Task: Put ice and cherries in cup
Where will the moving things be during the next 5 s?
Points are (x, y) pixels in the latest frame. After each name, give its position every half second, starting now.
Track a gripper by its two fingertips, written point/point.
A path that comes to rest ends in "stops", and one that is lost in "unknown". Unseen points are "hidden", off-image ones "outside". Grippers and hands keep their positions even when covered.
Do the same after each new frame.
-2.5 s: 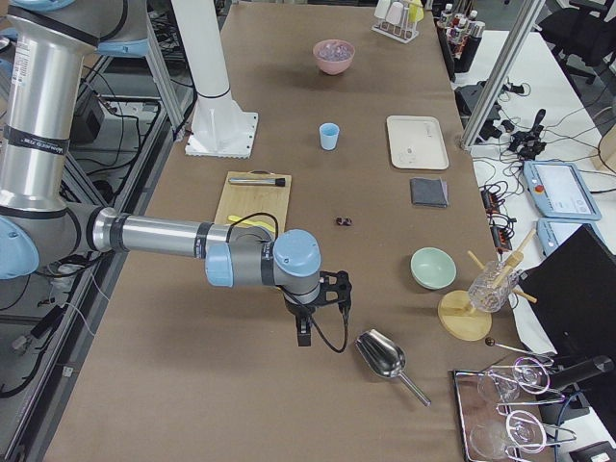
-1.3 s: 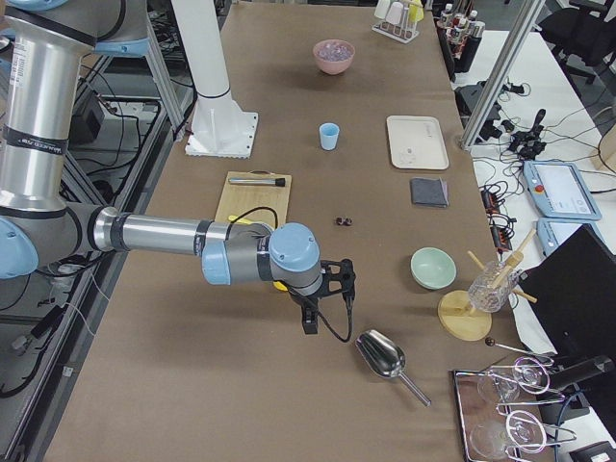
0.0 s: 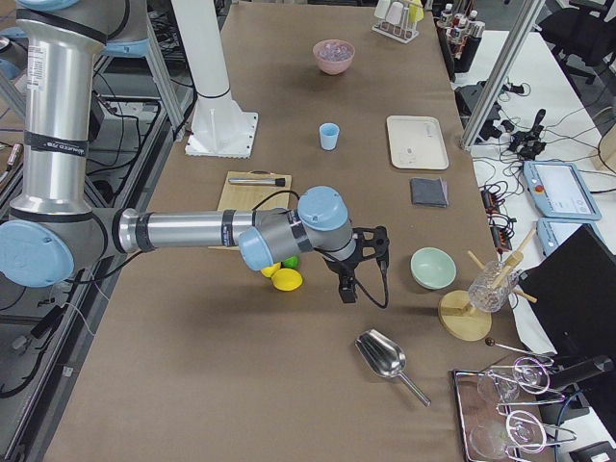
clear ice cube: (329, 50) (329, 50) (329, 50) (329, 50) (329, 50) (329, 50) (329, 50) (329, 50) (332, 50) (338, 50) (344, 50)
robot's left gripper: (366, 0)/(359, 9) (354, 30)/(342, 38) (338, 36)/(323, 43) (333, 45)/(318, 52) (332, 46)/(318, 53) (334, 46)/(321, 54) (334, 48)/(322, 55) (332, 51)/(325, 55) (332, 51)/(325, 55) (331, 49)/(324, 52) (338, 48)/(332, 51)

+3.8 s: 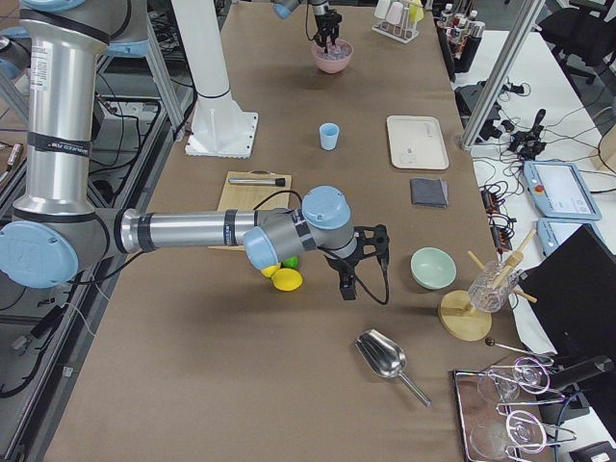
clear ice cube: (329, 50) (335, 50) (341, 50) (347, 50) (347, 71) (334, 96) (328, 109) (326, 117) (331, 120) hidden hidden
robot's left gripper: (332, 51)/(325, 55) (332, 51)/(325, 54) (333, 47)/(327, 50) (346, 53)/(342, 55) (347, 73)/(344, 74) (332, 103)/(330, 103) (323, 120)/(320, 121) (325, 122)/(323, 123) (331, 124)/(328, 125) (332, 126)/(329, 128) (333, 117)/(328, 120)

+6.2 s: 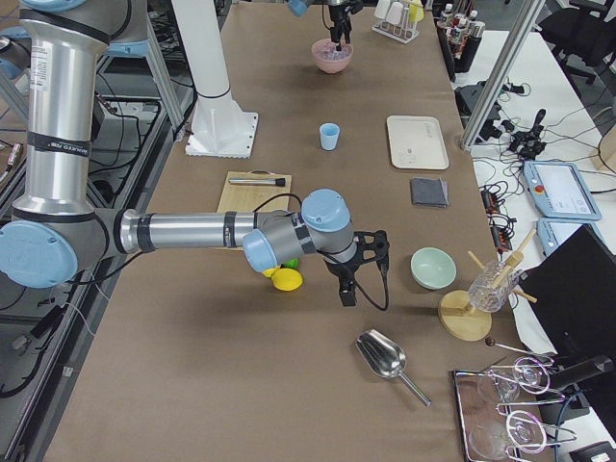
robot's left gripper: (346, 48)/(338, 55) (337, 41)/(325, 48) (338, 51)/(327, 57) (337, 54)/(328, 58) (335, 51)/(326, 55) (337, 53)/(329, 57) (337, 54)/(330, 57) (336, 54)/(330, 57) (338, 48)/(329, 52) (337, 42)/(328, 45) (338, 41)/(330, 45)

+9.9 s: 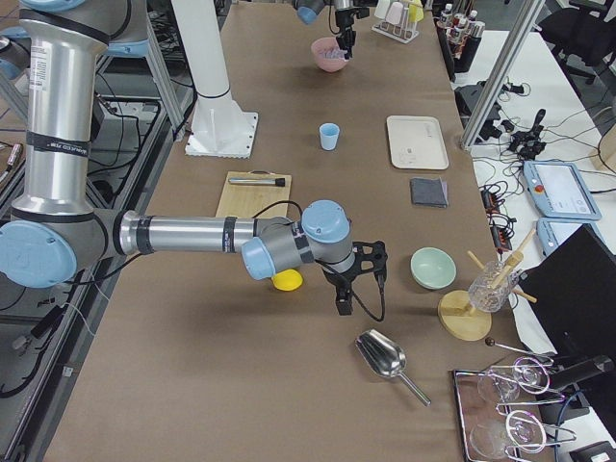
clear ice cube: (348, 57) (341, 77) (333, 97) (325, 117) hidden hidden hidden hidden hidden hidden hidden
robot's left gripper: (348, 61)/(346, 62) (340, 97)/(339, 98) (325, 116)/(324, 117) (326, 121)/(324, 122) (333, 123)/(333, 124) (333, 124)/(332, 126) (335, 111)/(332, 116) (350, 73)/(345, 81) (369, 24)/(362, 33) (368, 3)/(361, 13) (363, 5)/(356, 15)
robot's right gripper: (349, 277)/(349, 309) (351, 276)/(351, 308) (351, 274)/(352, 306) (351, 274)/(352, 306) (351, 274)/(352, 306) (351, 274)/(351, 306) (356, 261)/(356, 293) (372, 222)/(368, 250) (376, 183)/(371, 205) (359, 187)/(355, 207) (345, 204)/(342, 220)

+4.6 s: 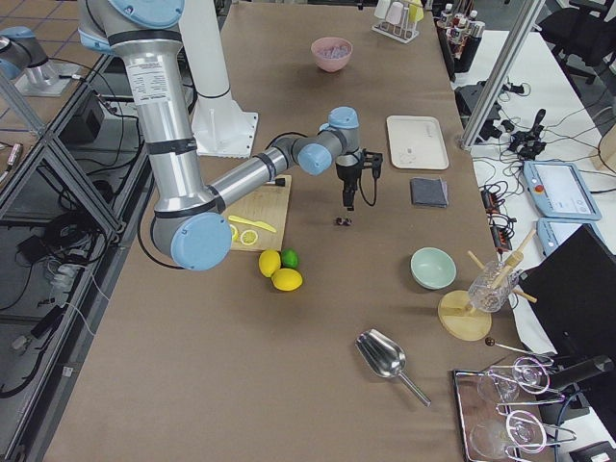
dark red cherries: (344, 221) (344, 221) (344, 221) (344, 221) (352, 213) (358, 183) (354, 149) (340, 139) (328, 130) hidden hidden
robot's left gripper: (367, 3)/(360, 13) (362, 5)/(355, 15) (362, 5)/(355, 15) (362, 6)/(355, 15) (361, 6)/(355, 16) (360, 6)/(353, 16) (360, 6)/(353, 16) (360, 6)/(353, 16) (360, 7)/(353, 17) (353, 5)/(347, 15) outside/(335, 0)
robot's right gripper: (355, 191)/(352, 210) (344, 208)/(341, 222) (342, 216)/(341, 225) (344, 217)/(343, 224) (349, 217)/(349, 217) (364, 182)/(364, 183) (354, 136)/(354, 137) (331, 125)/(331, 125) (328, 126)/(328, 130) (343, 123)/(341, 140) (375, 150)/(375, 169)

